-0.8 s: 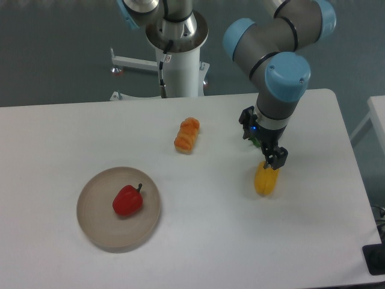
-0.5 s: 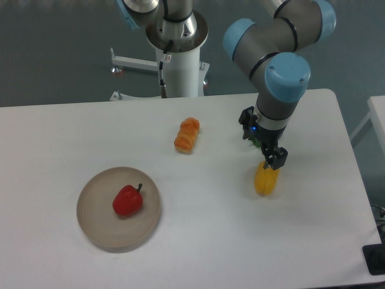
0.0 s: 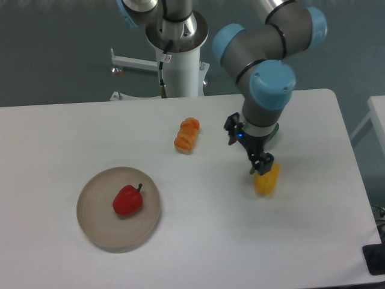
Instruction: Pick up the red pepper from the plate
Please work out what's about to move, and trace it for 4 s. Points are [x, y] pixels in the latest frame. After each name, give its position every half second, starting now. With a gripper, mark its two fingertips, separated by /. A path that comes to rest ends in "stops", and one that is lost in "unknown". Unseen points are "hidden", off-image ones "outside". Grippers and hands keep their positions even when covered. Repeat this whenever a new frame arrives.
red pepper: [128, 200] [128, 200] [128, 200] [128, 200] [127, 200] [141, 193] [190, 163] [235, 146] [256, 141]
gripper: [256, 171]/[236, 144] [195, 179]/[171, 156] [148, 201]/[124, 180] [138, 210]/[117, 189] [136, 213]/[120, 194] [136, 202]/[131, 197] [189, 166]/[184, 161] [243, 149]/[238, 144] [263, 153]/[258, 148]

